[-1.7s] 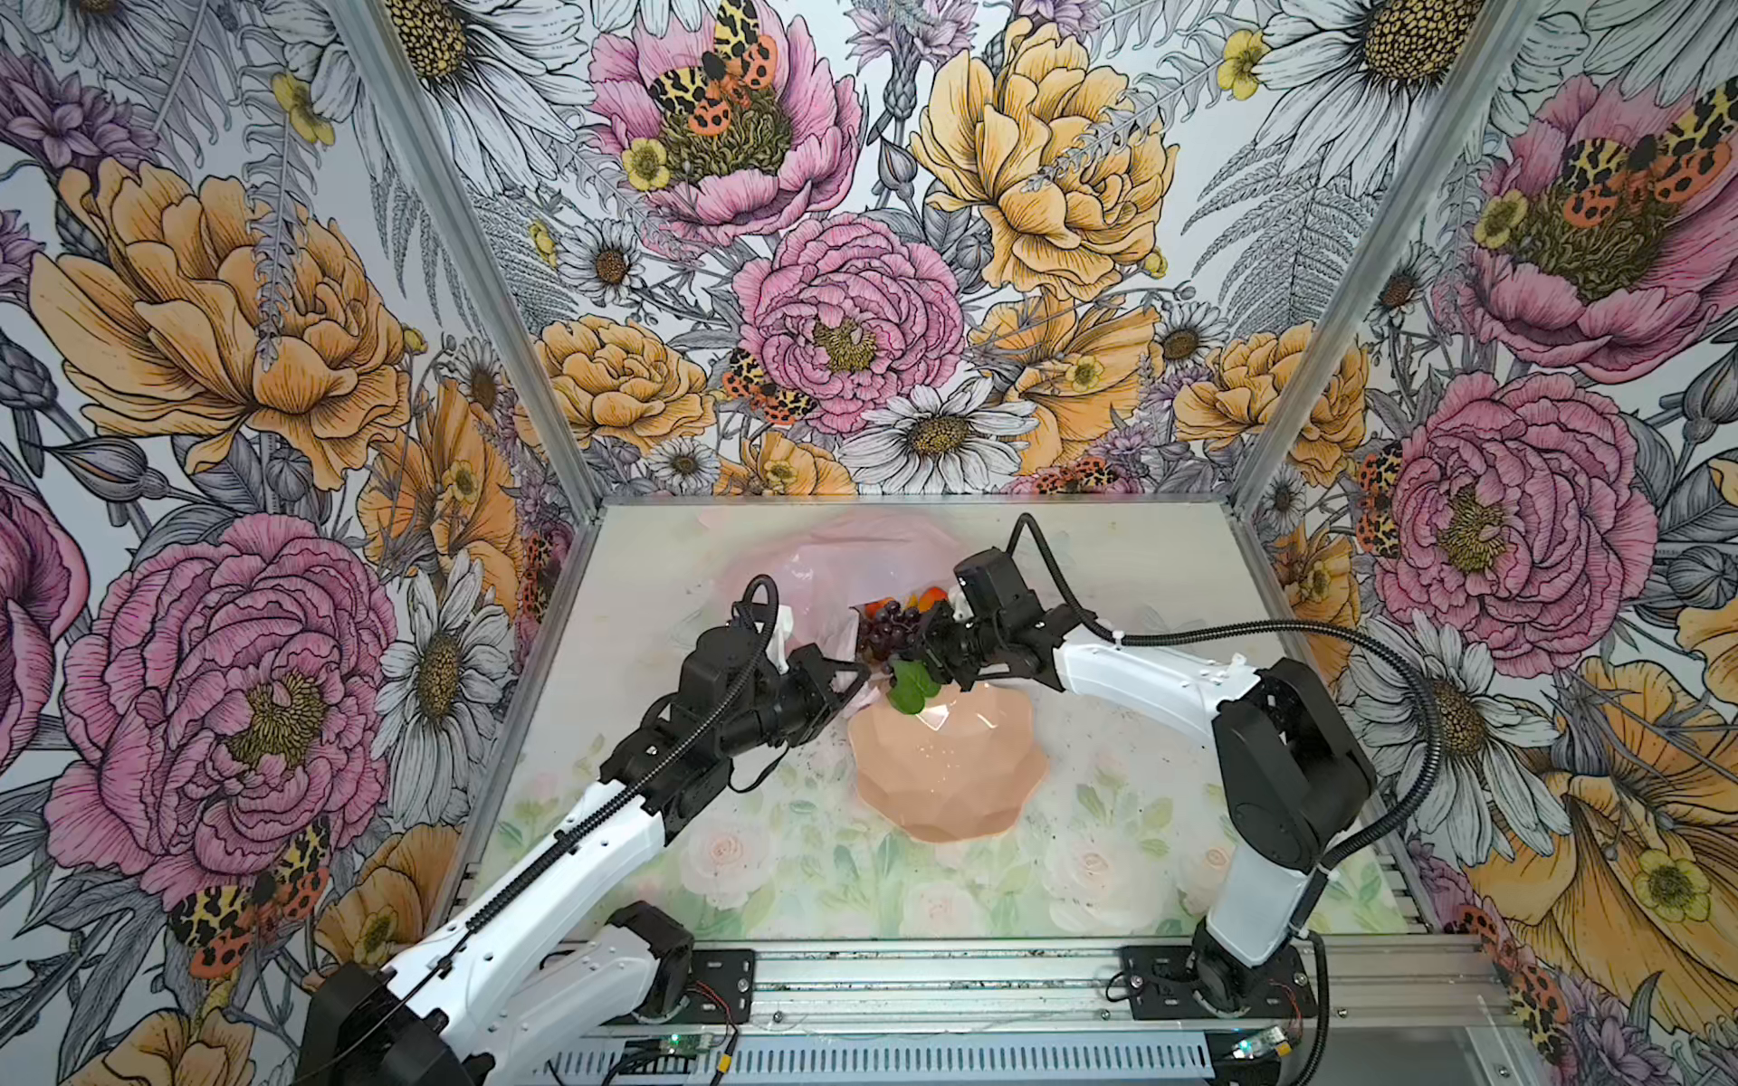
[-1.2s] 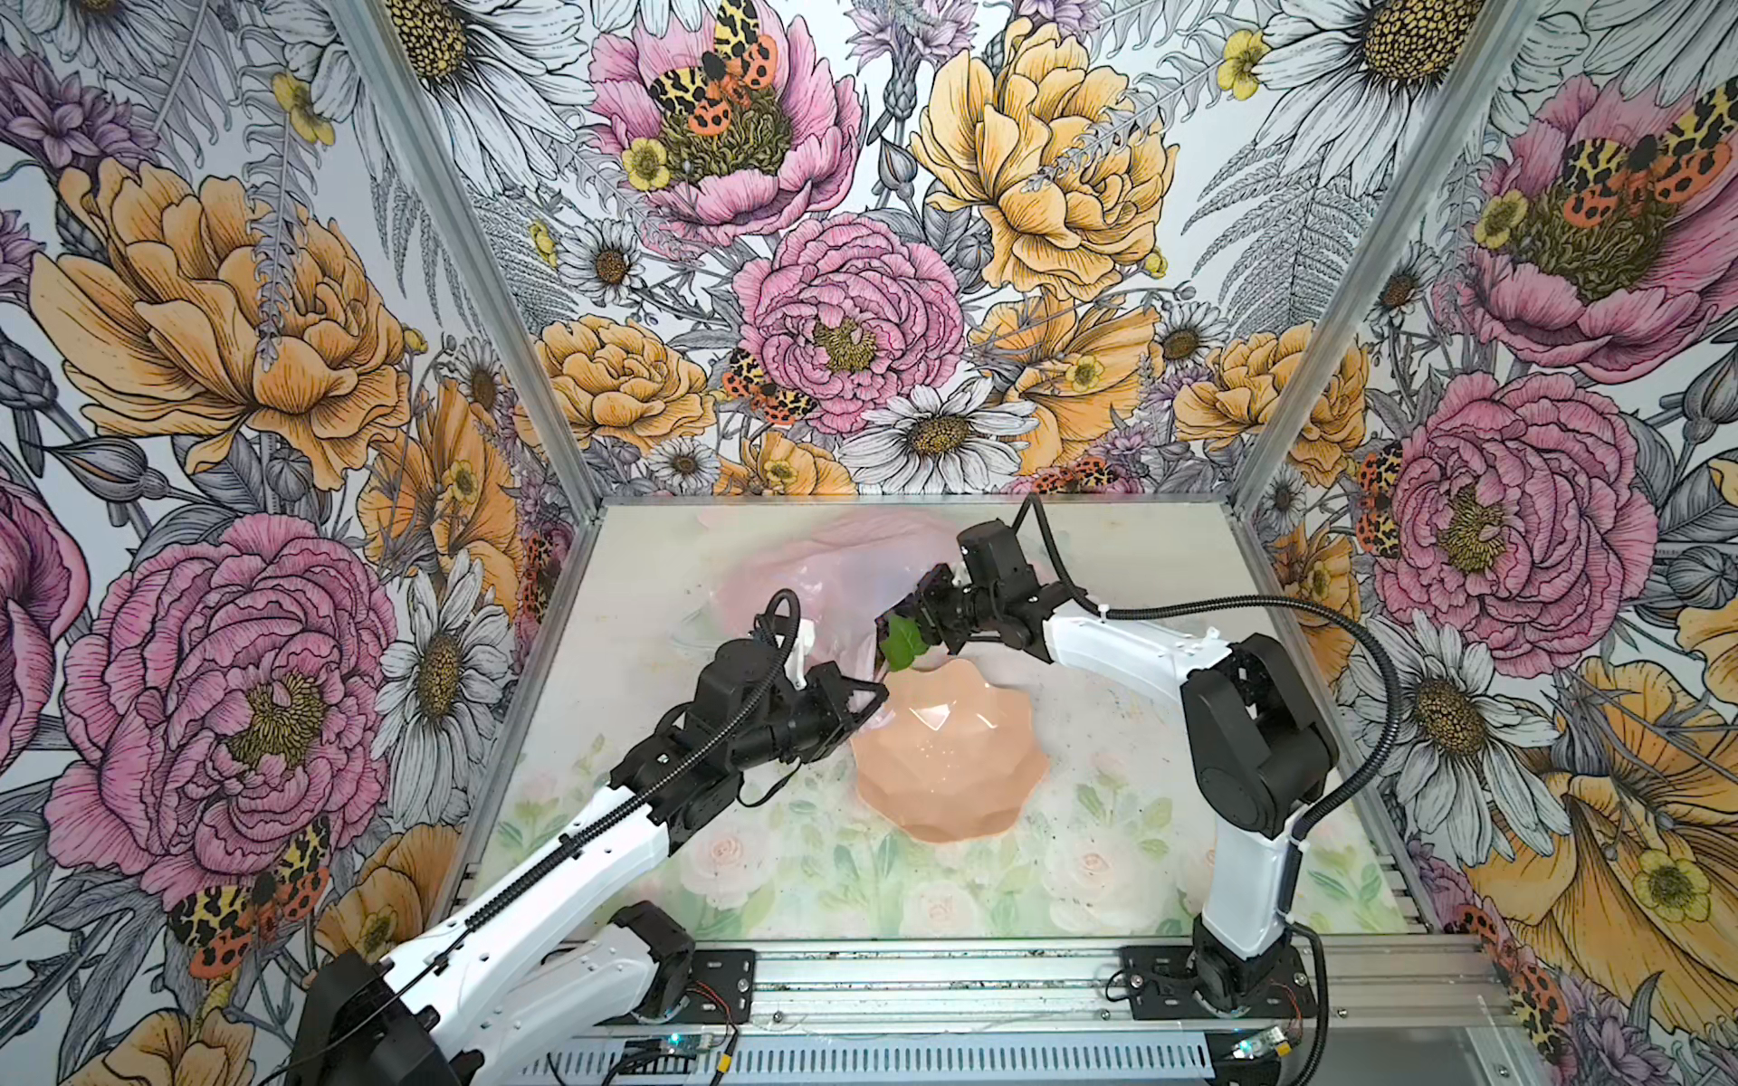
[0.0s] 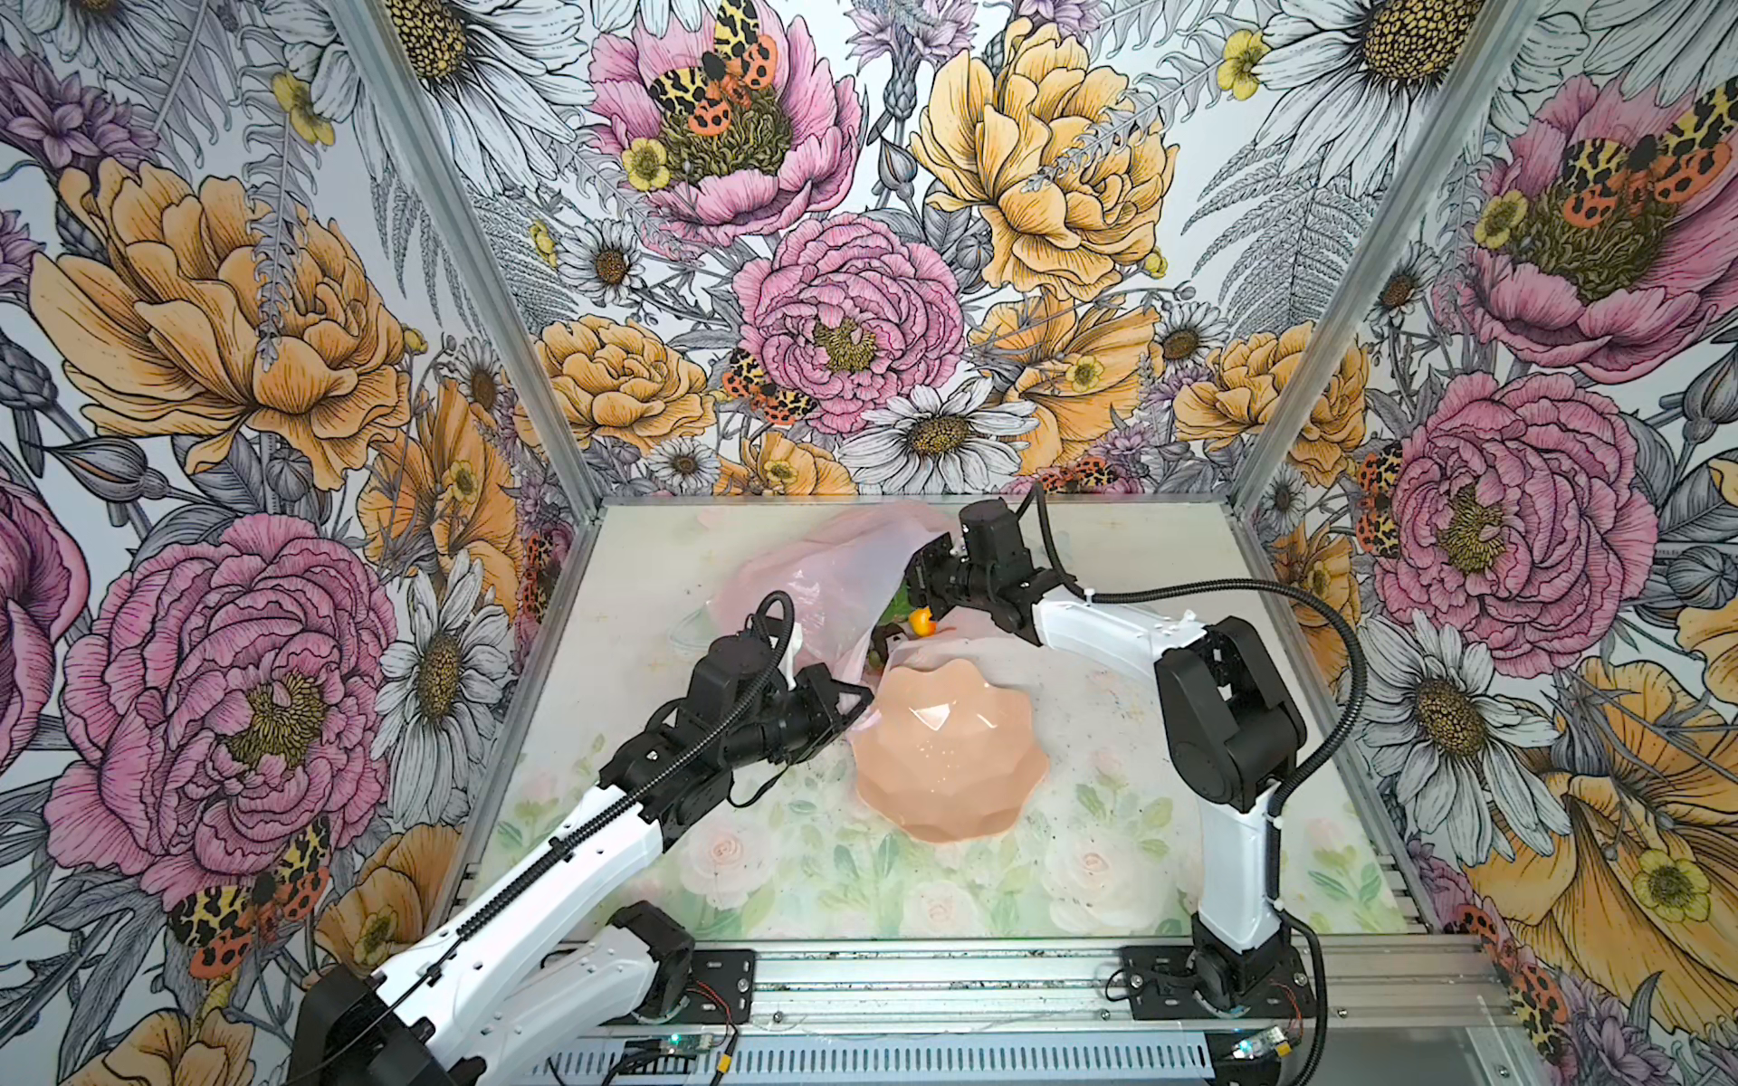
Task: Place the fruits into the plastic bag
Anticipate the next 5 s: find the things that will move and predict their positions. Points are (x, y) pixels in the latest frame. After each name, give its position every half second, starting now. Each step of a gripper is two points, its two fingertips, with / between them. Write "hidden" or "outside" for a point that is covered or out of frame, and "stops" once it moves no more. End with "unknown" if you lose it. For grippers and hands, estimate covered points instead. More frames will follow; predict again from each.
robot's left gripper: (870, 696)/(871, 695) (854, 669)/(855, 668) (863, 666)/(864, 665) (877, 678)/(878, 677) (876, 670)/(877, 669) (874, 670)/(875, 668) (871, 673)/(872, 672) (835, 632)/(837, 631) (785, 643)/(787, 643) stops
robot's right gripper: (884, 560)/(887, 575) (851, 570)/(855, 584) (807, 579)/(811, 593) (775, 569)/(780, 583) (766, 578)/(773, 598) (762, 573)/(773, 606) (753, 563)/(772, 620) (776, 566)/(798, 626) (822, 556)/(843, 618) (824, 571)/(848, 632) (823, 582)/(852, 644)

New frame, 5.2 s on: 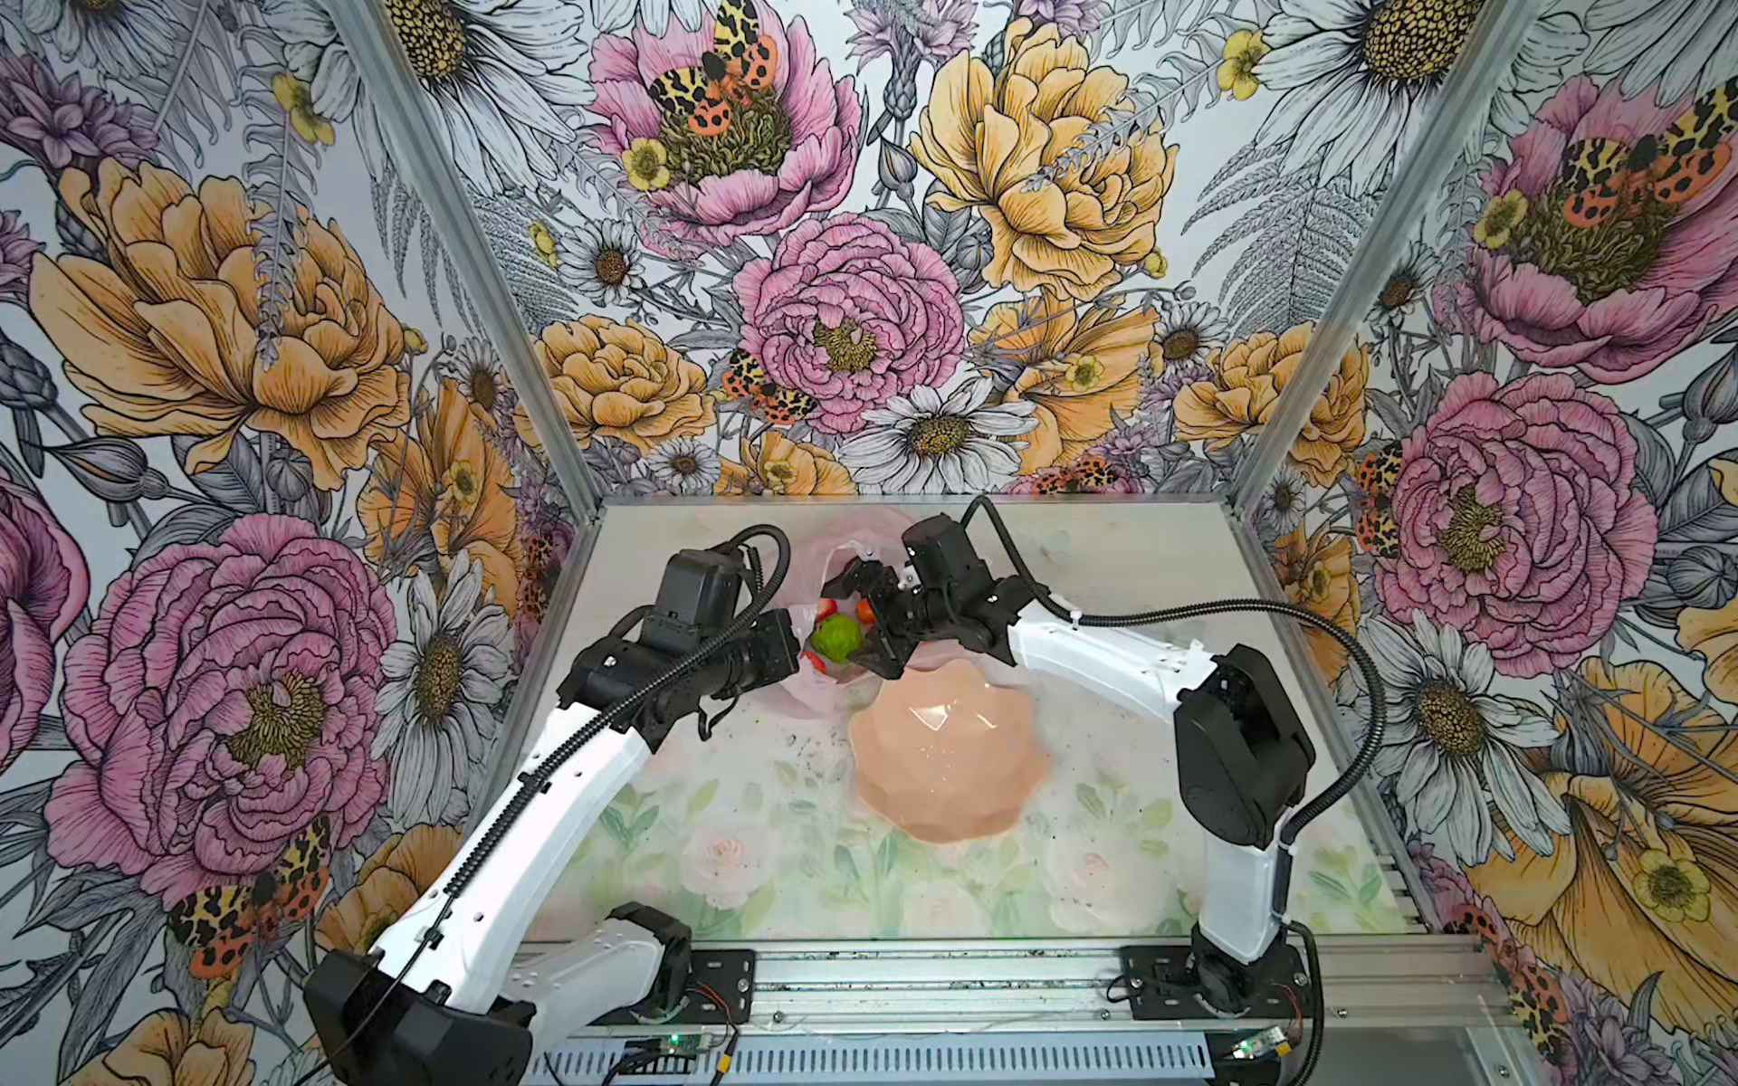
pink plastic bag: (858, 611) (858, 611) (861, 614) (863, 614) (864, 614) (864, 614) (864, 614) (860, 608) (844, 570) (904, 535) (951, 543)
purple grapes with green leaf: (885, 643) (888, 646) (888, 646) (890, 646) (891, 646) (891, 646) (891, 646) (879, 640) (804, 605) (866, 581) hidden
robot's left gripper: (797, 647)/(799, 646) (803, 649)/(804, 649) (812, 654)/(814, 653) (818, 657)/(820, 656) (824, 655)/(826, 655) (824, 651)/(825, 651) (814, 651)/(816, 651) (811, 651)/(812, 650) (771, 556)/(772, 555) (781, 464)/(782, 463) (864, 438)/(865, 437)
robot's right gripper: (814, 595)/(846, 655) (812, 635)/(856, 690) (856, 686)/(918, 726) (922, 695)/(999, 713) (969, 658)/(1049, 653) (990, 624)/(1047, 613) (979, 619)/(1008, 613) (982, 591)/(983, 591) (944, 468)/(945, 468) (981, 398)/(982, 399) (1015, 402)/(1016, 403)

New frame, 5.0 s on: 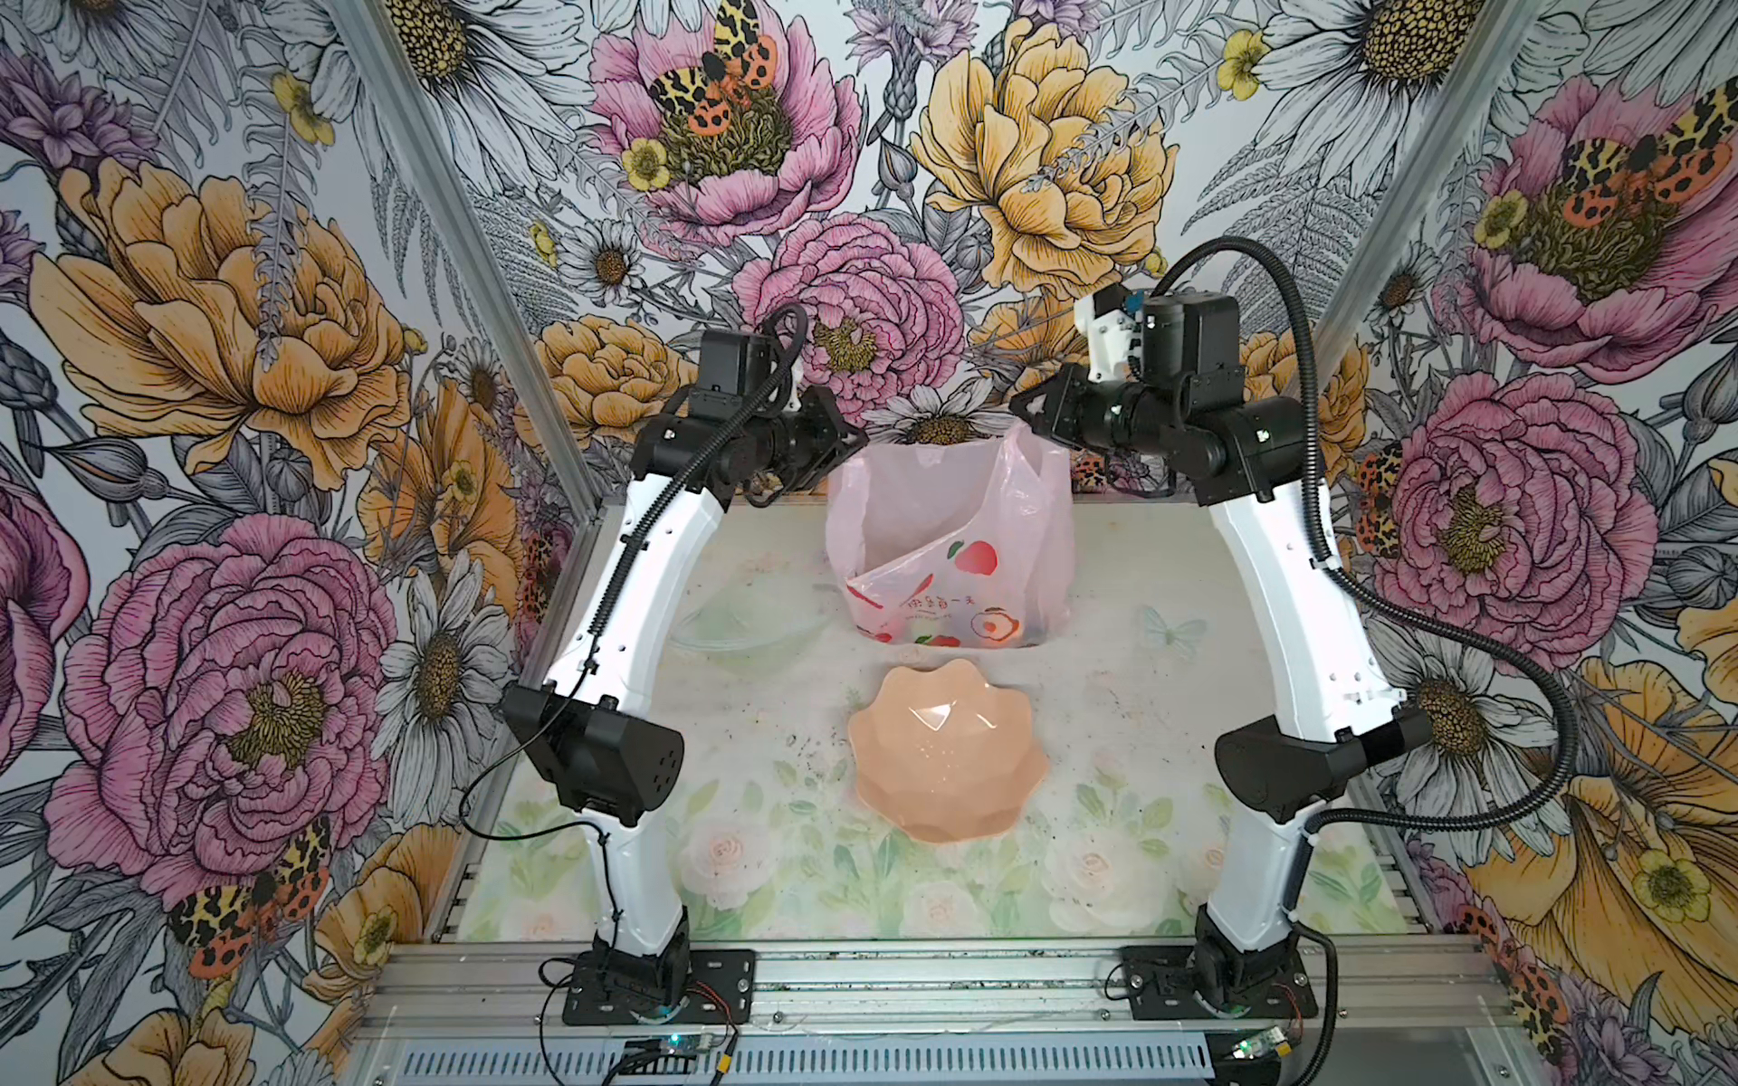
pink plastic bag: (951, 543) (943, 533) (932, 535) (929, 538) (943, 542) (951, 549) (952, 559) (960, 570) (963, 573) (973, 588) (975, 592)
robot's left gripper: (864, 438)/(865, 437) (872, 413)/(873, 412) (864, 430)/(866, 428) (853, 415)/(854, 413) (872, 418)/(873, 416) (881, 433)/(882, 431) (892, 445)/(899, 436) (872, 474)/(905, 431) (841, 483)/(881, 429) (787, 488)/(826, 432) (753, 512)/(796, 459)
robot's right gripper: (1015, 402)/(1016, 403) (1030, 396)/(1031, 396) (1019, 402)/(1020, 403) (1013, 399)/(1013, 400) (978, 408)/(979, 409) (997, 416)/(998, 417) (985, 422)/(1001, 432) (978, 418)/(1033, 446) (997, 431)/(1054, 459) (1058, 427)/(1114, 460) (1091, 524)/(1163, 560)

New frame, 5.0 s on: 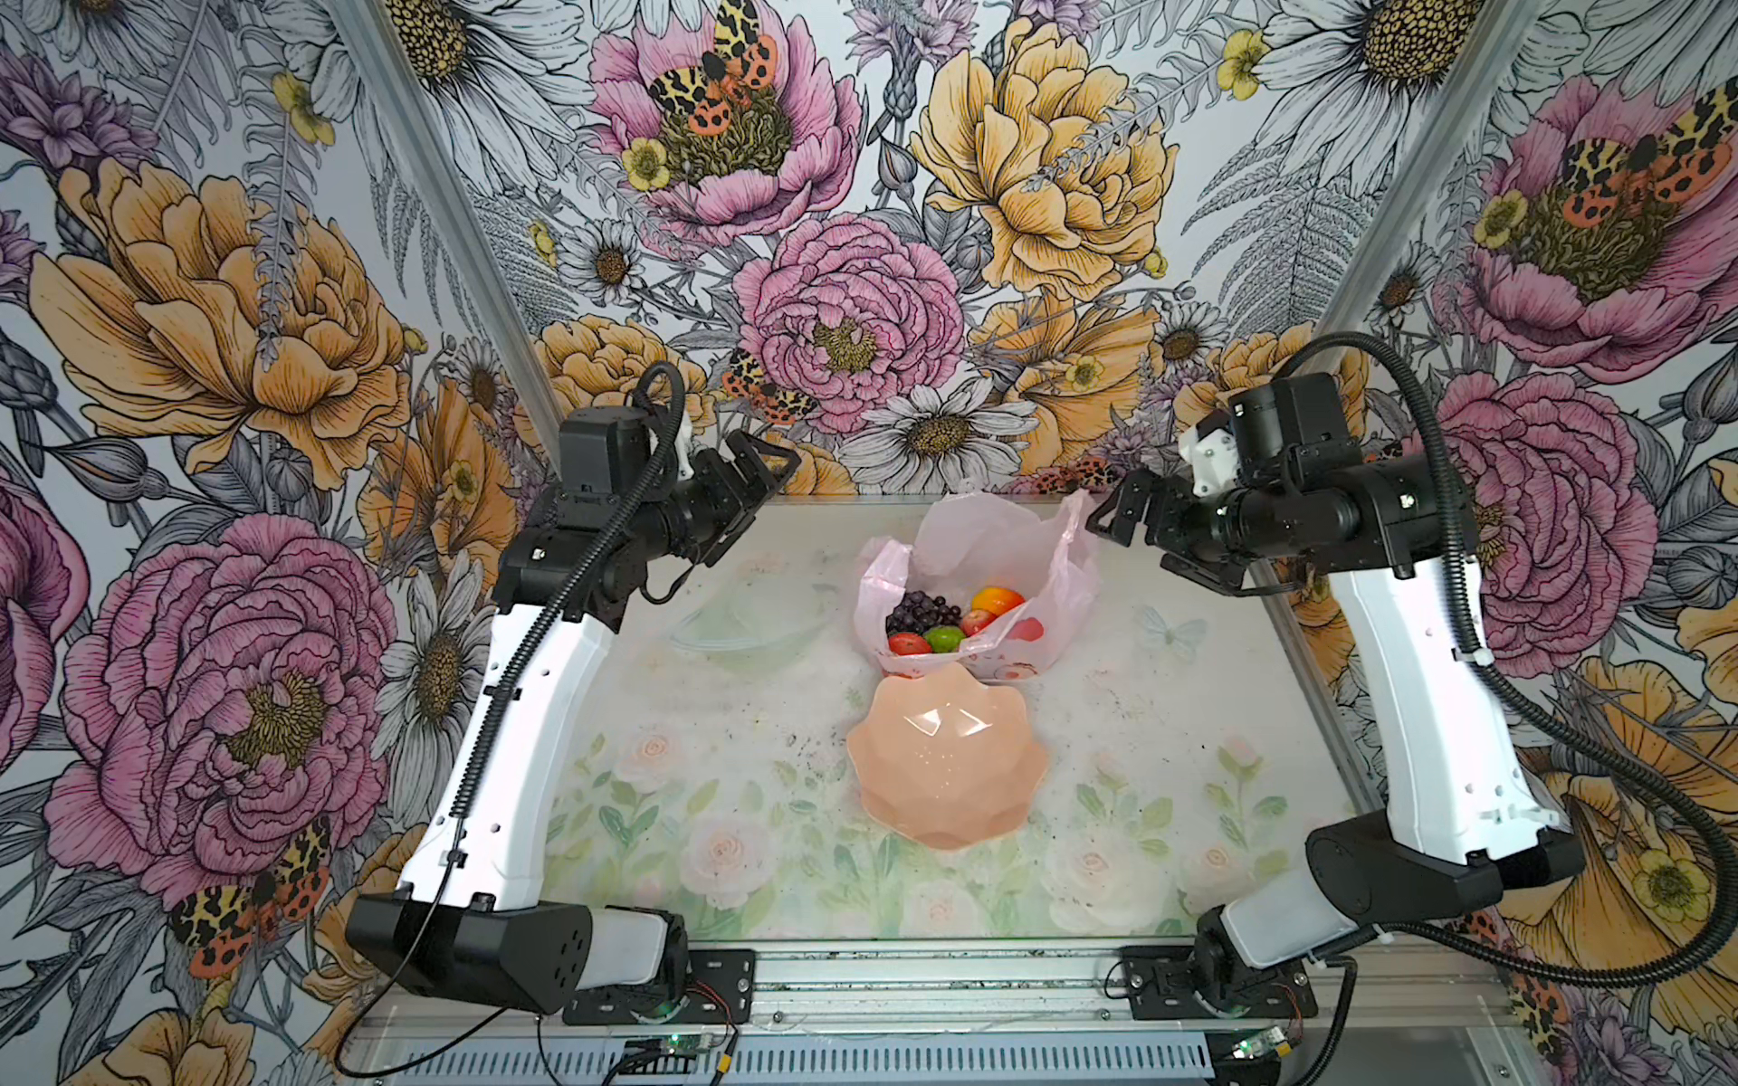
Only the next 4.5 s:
robot's left gripper: (753, 512)/(796, 459) (722, 552)/(773, 504) (668, 593)/(733, 549) (618, 649)/(685, 604) (574, 659)/(645, 614) (589, 667)/(659, 628) (597, 658)/(667, 624) (628, 650)/(696, 629) (651, 638)/(718, 627) (652, 629)/(720, 620)
robot's right gripper: (1091, 524)/(1163, 560) (1142, 505)/(1221, 544) (1216, 564)/(1307, 593) (1193, 611)/(1276, 636) (1156, 634)/(1233, 651) (1154, 641)/(1227, 654) (1145, 631)/(1215, 641) stops

